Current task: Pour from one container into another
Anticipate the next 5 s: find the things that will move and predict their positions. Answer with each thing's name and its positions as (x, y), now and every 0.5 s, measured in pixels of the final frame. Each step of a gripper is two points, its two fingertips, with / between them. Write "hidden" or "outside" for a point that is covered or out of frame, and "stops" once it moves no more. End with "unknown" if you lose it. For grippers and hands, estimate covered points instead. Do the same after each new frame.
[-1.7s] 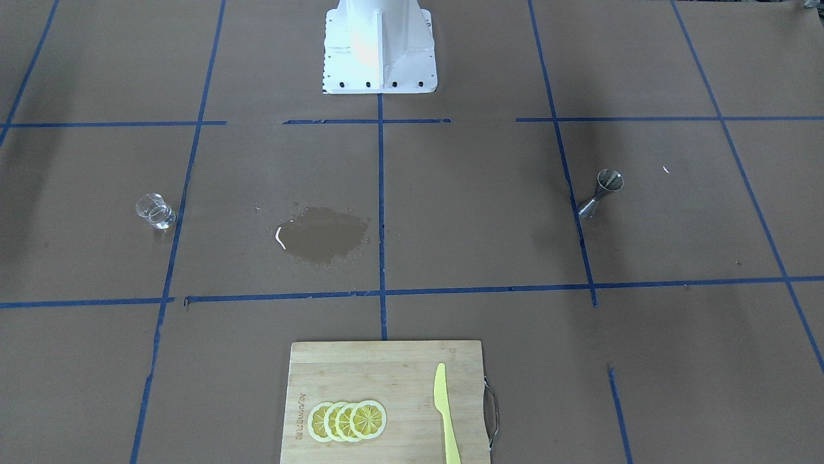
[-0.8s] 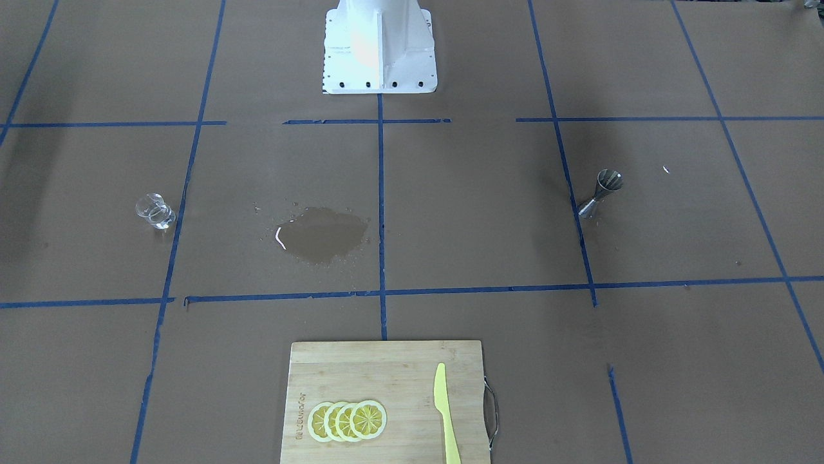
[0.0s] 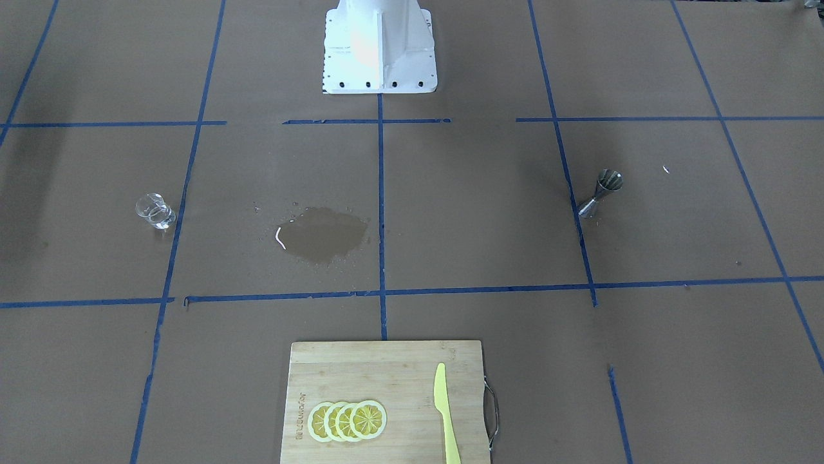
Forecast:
robot's left gripper: outside outside outside/(767, 180) (714, 145)/(661, 138) (663, 108)/(614, 109) (614, 107)/(574, 115) (613, 130)/(575, 140) (604, 162)/(565, 173) (607, 175)/(570, 186) (601, 185)/(567, 195) (617, 194)/(583, 205)

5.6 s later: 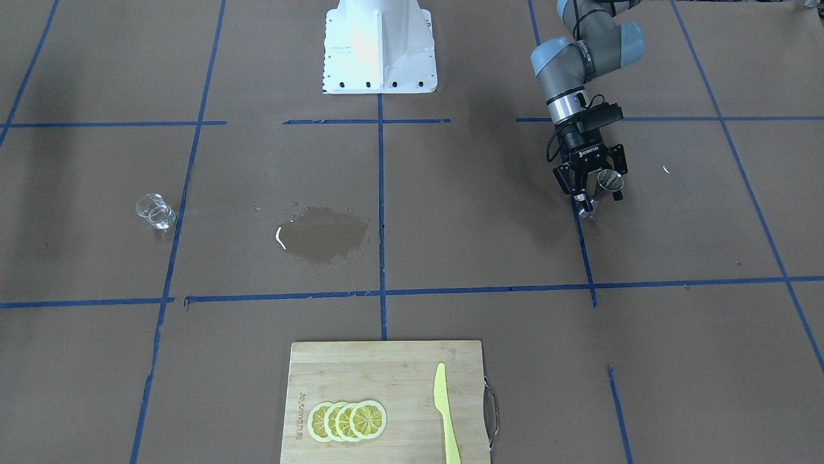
steel double-cone jigger: (601, 192) (601, 192) (601, 192) (600, 189) (594, 180) (576, 172) (549, 160) (521, 149) (506, 143) (496, 141) (496, 142)
robot's left gripper: (618, 200)/(590, 210) (611, 204)/(589, 212) (609, 207)/(593, 214) (606, 208)/(597, 212) (599, 199)/(589, 202) (579, 194)/(569, 196) (548, 192)/(537, 193) (518, 179)/(506, 177) (496, 169)/(485, 166) (490, 169)/(479, 165) (489, 169)/(478, 166)
robot's right gripper: outside outside outside outside outside (31, 146)/outside (83, 151)/(33, 162) (99, 158)/(48, 169) (116, 158)/(65, 167) (148, 170)/(101, 175) (150, 174)/(103, 179)

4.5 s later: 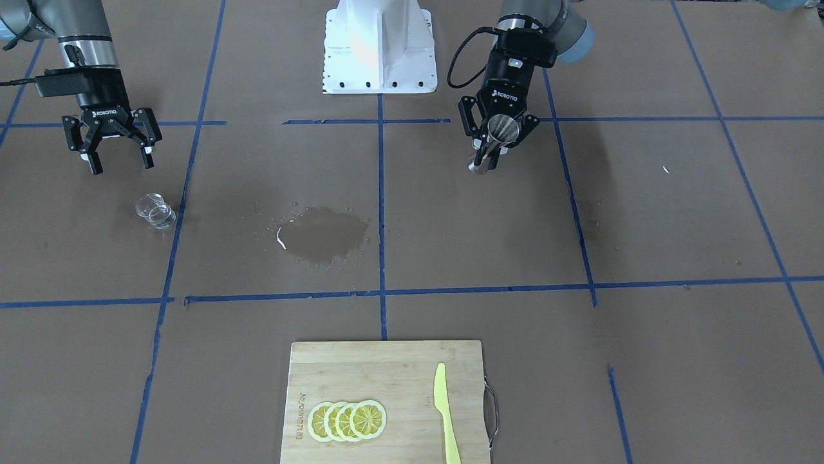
robot's right gripper: (148, 169)/(100, 174) (150, 174)/(103, 179) (170, 180)/(123, 187) (188, 188)/(142, 199) (186, 185)/(140, 196) (183, 190)/(135, 201) (184, 199)/(136, 209) (188, 208)/(140, 218) (178, 213)/(129, 221) stops

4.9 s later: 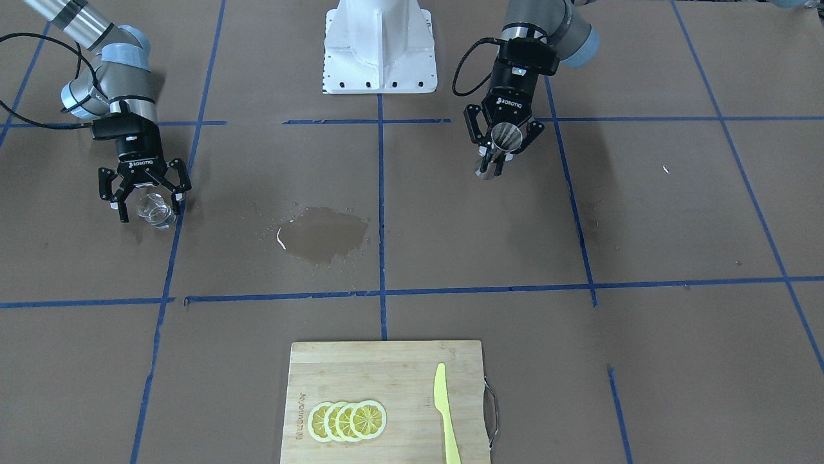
steel double-cone jigger: (501, 148) (501, 148) (501, 148) (496, 148) (485, 149) (475, 149) (461, 152) (441, 157) (415, 159) (389, 161) (372, 165)
small clear glass cup: (156, 211) (155, 210) (155, 209) (160, 209) (170, 208) (180, 208) (212, 196) (259, 175) (269, 171) (280, 166) (284, 161)
robot's left gripper: (496, 175)/(485, 172) (496, 175)/(485, 172) (496, 175)/(485, 172) (496, 174)/(485, 172) (496, 174)/(484, 171) (487, 172)/(475, 169) (454, 179)/(443, 175) (438, 186)/(427, 183) (418, 187)/(407, 183) (390, 186)/(380, 180) (362, 191)/(352, 185)
robot's right gripper: (176, 216)/(128, 223) (177, 217)/(130, 223) (175, 220)/(138, 225) (172, 222)/(146, 227) (176, 219)/(150, 224) (180, 218)/(152, 226) (238, 210)/(210, 221) (284, 183)/(257, 196) (293, 181)/(266, 193) (298, 178)/(273, 190) (310, 170)/(284, 182)

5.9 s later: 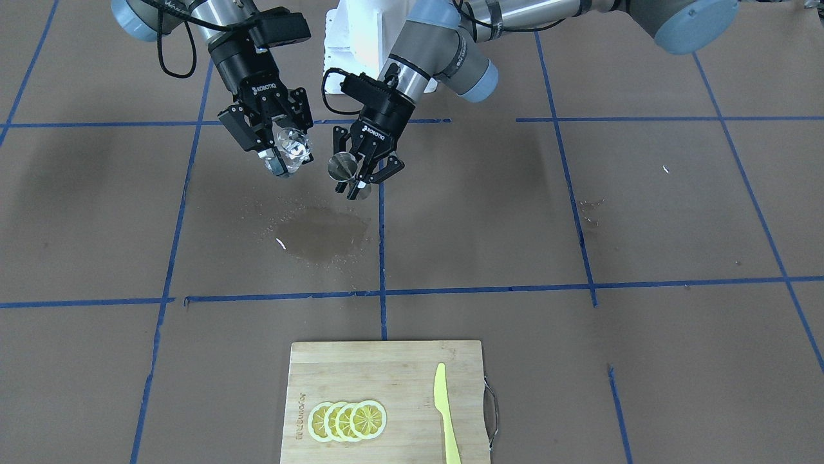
robot's right gripper: (308, 166)/(285, 177) (313, 165)/(292, 175) (313, 166)/(293, 176) (314, 168)/(295, 177) stops

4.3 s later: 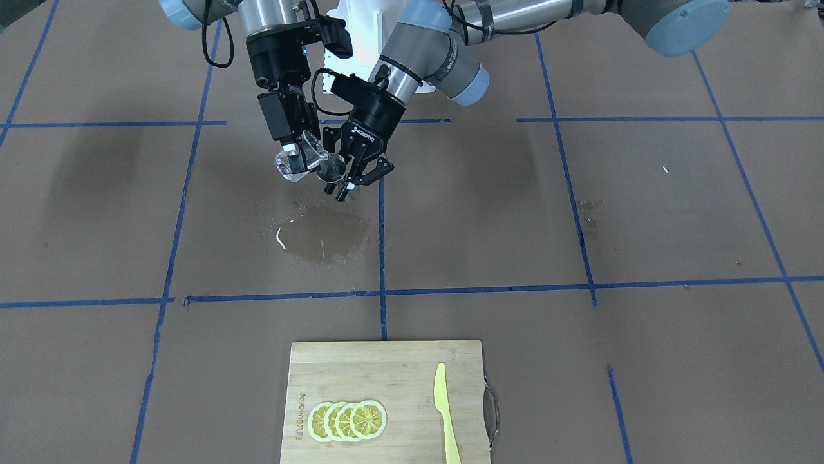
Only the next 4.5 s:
steel double-cone jigger: (337, 175) (338, 175) (339, 175) (339, 176) (339, 177) (339, 176) (340, 175) (341, 174) (374, 183) (418, 194)
small clear glass cup: (301, 157) (299, 157) (298, 157) (300, 154) (302, 152) (305, 147) (302, 145) (290, 147) (258, 152) (218, 159)
robot's left gripper: (337, 199)/(328, 194) (338, 200)/(329, 194) (339, 200)/(329, 195) (339, 201)/(330, 195) (339, 201)/(330, 195) (338, 200)/(329, 195) (339, 200)/(330, 194) (339, 199)/(329, 193) (350, 202)/(340, 196) (402, 216)/(391, 210)
robot's right gripper: (314, 175)/(302, 176) (313, 176)/(301, 177) (311, 175)/(299, 175) (312, 173)/(300, 173) (315, 171)/(303, 170) (323, 167)/(307, 166) (320, 166)/(300, 166) (311, 171)/(282, 172) (285, 174)/(246, 178) (245, 182)/(205, 186)

